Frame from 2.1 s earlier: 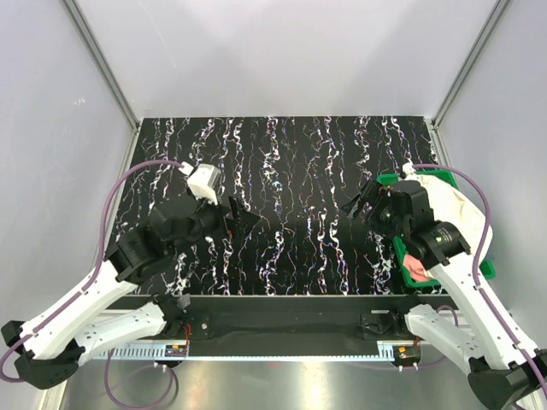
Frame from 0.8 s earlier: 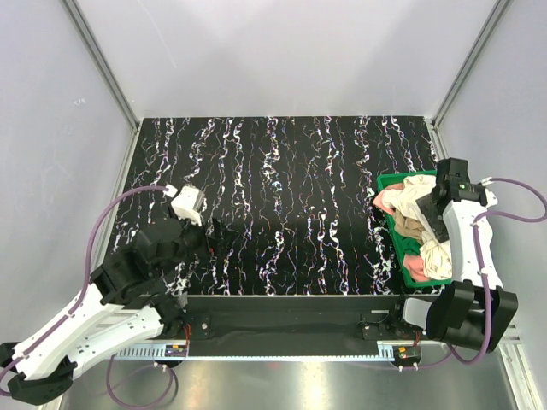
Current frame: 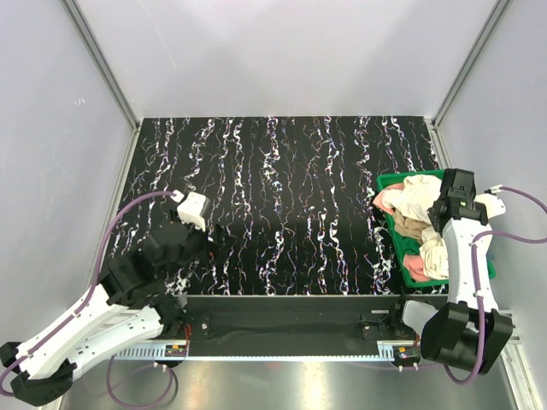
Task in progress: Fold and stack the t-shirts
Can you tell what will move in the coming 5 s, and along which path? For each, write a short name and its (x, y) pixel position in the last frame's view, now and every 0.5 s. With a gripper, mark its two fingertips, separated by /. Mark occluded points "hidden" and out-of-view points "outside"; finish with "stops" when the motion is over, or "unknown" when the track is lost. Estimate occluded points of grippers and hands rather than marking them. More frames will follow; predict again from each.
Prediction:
cream t-shirt: (441, 221) (441, 211) (432, 165) (374, 120) (281, 199) (279, 200) (279, 200) (279, 200) (279, 200) (286, 207) (289, 225)
robot's left gripper: (205, 226)/(235, 235) (205, 226)/(234, 235) (204, 226)/(233, 234) (197, 225)/(226, 232) (194, 223)/(224, 230) (227, 230)/(255, 235) (223, 234)/(247, 225) (225, 240)/(247, 232) (223, 229)/(223, 229) (197, 197)/(197, 197) (178, 211)/(178, 211)
robot's right gripper: (438, 222)/(438, 222) (447, 194)/(447, 194) (478, 61)/(478, 61) (383, 23)/(383, 23) (257, 152)/(267, 158) (351, 181)/(367, 192) (343, 214)/(357, 224) (340, 206)/(353, 216) (349, 208)/(350, 209) (367, 189)/(367, 189) (362, 198)/(362, 198)

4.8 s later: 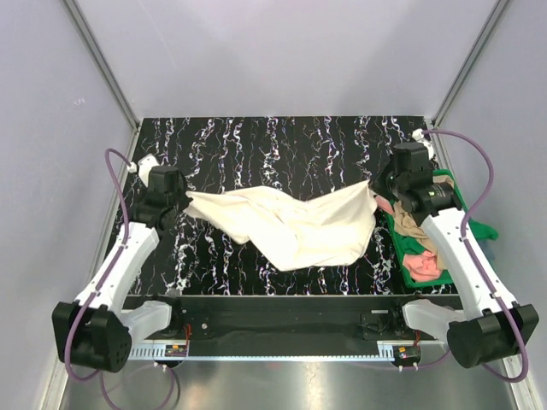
cream t-shirt: (291, 225) (286, 226) (249, 203) (219, 220) (216, 228) (217, 228) (228, 224) (283, 201) (283, 227) (281, 239) (279, 235)
robot's left gripper: (181, 199)/(181, 199) (174, 207)/(174, 207) (150, 164)/(150, 164) (135, 175)/(135, 175) (154, 195)/(154, 195) (160, 193)/(160, 193) (163, 190)/(163, 190) (146, 181)/(146, 181) (164, 190)/(164, 190) (192, 190)/(192, 190) (174, 195)/(186, 188)
robot's right gripper: (370, 182)/(370, 182) (357, 189)/(357, 189) (375, 150)/(375, 150) (391, 153)/(395, 155) (320, 202)/(334, 212) (300, 201)/(312, 213) (312, 196)/(312, 196) (403, 152)/(403, 152) (376, 137)/(376, 137) (330, 159)/(332, 159) (346, 163)/(355, 171)

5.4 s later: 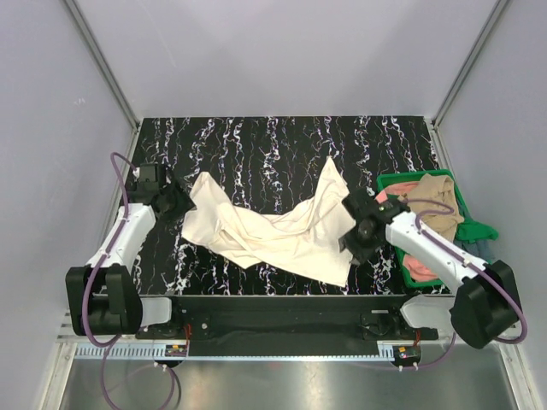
robot's left gripper: (182, 216)/(194, 208) (181, 224)/(193, 214) (182, 240)/(192, 226) (185, 238)/(191, 228) (188, 230)/(188, 230) (182, 217)/(182, 217) (183, 217)/(183, 217) (183, 218)/(183, 218) (185, 218)/(185, 218) stops
robot's right gripper: (342, 250)/(351, 261) (336, 274)/(343, 285) (335, 256)/(342, 268) (349, 196)/(357, 207) (336, 196)/(342, 204) (332, 230)/(340, 242) (333, 281)/(341, 294) (336, 284)/(342, 296) (339, 286)/(344, 294) (342, 272)/(346, 280) (344, 271)/(348, 280)

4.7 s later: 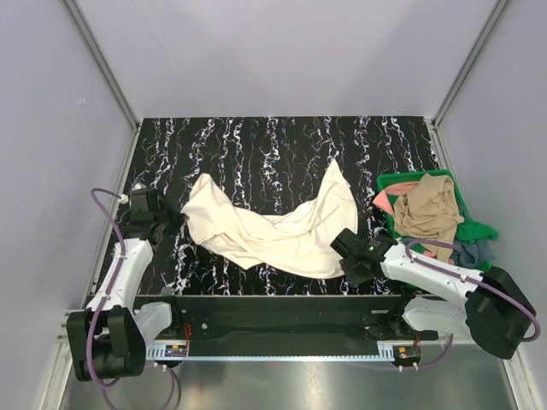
cream t-shirt: (278, 231) (278, 231) (279, 224) (290, 225) stops
robot's left gripper: (186, 218)/(186, 218) (188, 217)/(188, 217) (208, 220)/(208, 220) (207, 221)/(218, 215) (188, 245)/(196, 235) (203, 246)/(207, 237) (206, 244)/(209, 235) (204, 240)/(204, 240) (186, 220)/(186, 220) (185, 237)/(193, 228) (183, 238)/(193, 227)
robot's right gripper: (344, 269)/(348, 278) (343, 271)/(345, 277) (360, 237)/(360, 237) (392, 236)/(392, 236) (390, 236)/(390, 236) (382, 236)/(382, 236) (381, 235)/(381, 235) (380, 235)/(380, 235) (380, 233)/(380, 233) (374, 234)/(374, 234) (371, 232)/(371, 232)

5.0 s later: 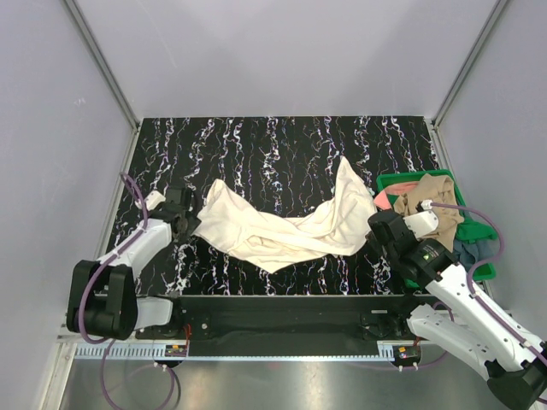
cream t-shirt: (289, 226) (289, 226) (262, 219) (235, 211) (247, 215) (280, 207) (271, 112) (251, 145) (262, 195) (265, 199) (263, 195)
robot's left gripper: (183, 238)/(193, 227) (190, 234)/(195, 228) (186, 226)/(186, 226) (115, 139)/(115, 139) (108, 143)/(108, 143) (164, 111)/(164, 111) (135, 39)/(135, 39) (123, 155)/(123, 155) (162, 234)/(162, 234) (168, 241)/(168, 241) (147, 173)/(147, 173)
robot's right gripper: (371, 232)/(371, 232) (370, 232)/(370, 232) (367, 229)/(367, 229) (401, 167)/(401, 167) (439, 163)/(439, 163) (352, 87)/(352, 87) (394, 46)/(394, 46) (384, 135)/(384, 135) (361, 225)/(361, 225) (366, 232)/(366, 232) (379, 168)/(379, 168)

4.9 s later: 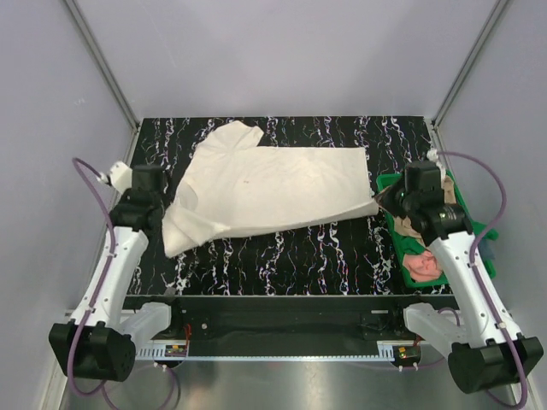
cream t-shirt: (263, 188) (262, 215) (260, 230) (255, 192) (250, 154) (249, 140) (253, 167) (258, 194) (260, 206) stops
robot's left gripper: (157, 201)/(157, 201) (83, 150)/(83, 150) (73, 181)/(73, 181) (122, 95)/(122, 95) (63, 48)/(63, 48) (133, 193)/(133, 193) (147, 238)/(147, 238) (153, 229)/(153, 229) (169, 203)/(169, 203) (182, 185)/(182, 185) (184, 186)/(184, 186)
robot's right gripper: (377, 197)/(377, 197) (415, 142)/(415, 142) (430, 182)/(430, 182) (350, 85)/(350, 85) (380, 48)/(380, 48) (356, 185)/(356, 185) (351, 223)/(351, 223) (367, 234)/(367, 234) (370, 232)/(370, 232) stops

